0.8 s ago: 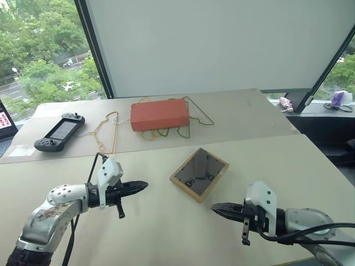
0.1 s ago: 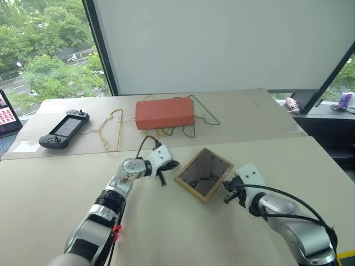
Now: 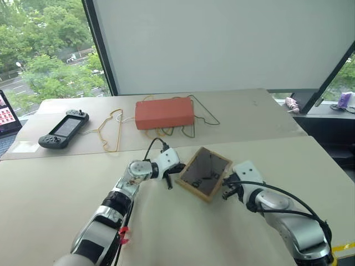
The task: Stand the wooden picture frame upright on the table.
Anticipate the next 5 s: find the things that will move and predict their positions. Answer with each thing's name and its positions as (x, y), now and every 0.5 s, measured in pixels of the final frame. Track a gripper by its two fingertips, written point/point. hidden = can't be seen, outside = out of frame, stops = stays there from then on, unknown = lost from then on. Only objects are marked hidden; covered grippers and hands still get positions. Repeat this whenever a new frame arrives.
wooden picture frame: (204, 174) (180, 188) (167, 197) (168, 198) (167, 196) (164, 195) (161, 195) (161, 194) (162, 195) (169, 198) (168, 197)
left gripper: (186, 165)/(185, 167) (161, 185)/(160, 187) (136, 199)/(136, 201) (132, 197)/(131, 207) (149, 191)/(147, 211) (152, 194)/(150, 210) (155, 197)/(152, 209) (157, 198)/(154, 208) (158, 199)/(155, 209) (164, 203)/(161, 212) (164, 201)/(160, 211)
right gripper: (222, 180)/(222, 182) (201, 189)/(200, 191) (192, 194)/(191, 196) (194, 196)/(194, 198) (189, 194)/(189, 195) (192, 179)/(191, 181) (194, 165)/(194, 167) (167, 168)/(167, 170) (140, 182)/(140, 183) (145, 186)/(145, 188) (216, 174)/(208, 186)

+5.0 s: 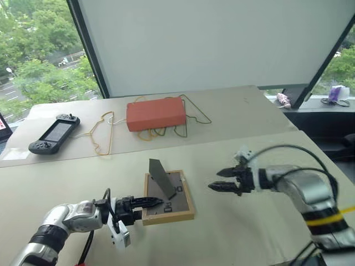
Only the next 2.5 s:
wooden picture frame: (168, 197) (168, 194) (167, 189) (172, 172) (179, 157) (176, 164)
left gripper: (164, 201)/(160, 211) (164, 197)/(161, 208) (161, 187)/(160, 203) (151, 173)/(157, 197) (143, 171)/(156, 193) (145, 172)/(158, 195)
right gripper: (216, 174)/(208, 186) (191, 183)/(190, 194) (176, 185)/(179, 196) (183, 167)/(183, 177) (192, 152)/(189, 161) (187, 155)/(186, 166)

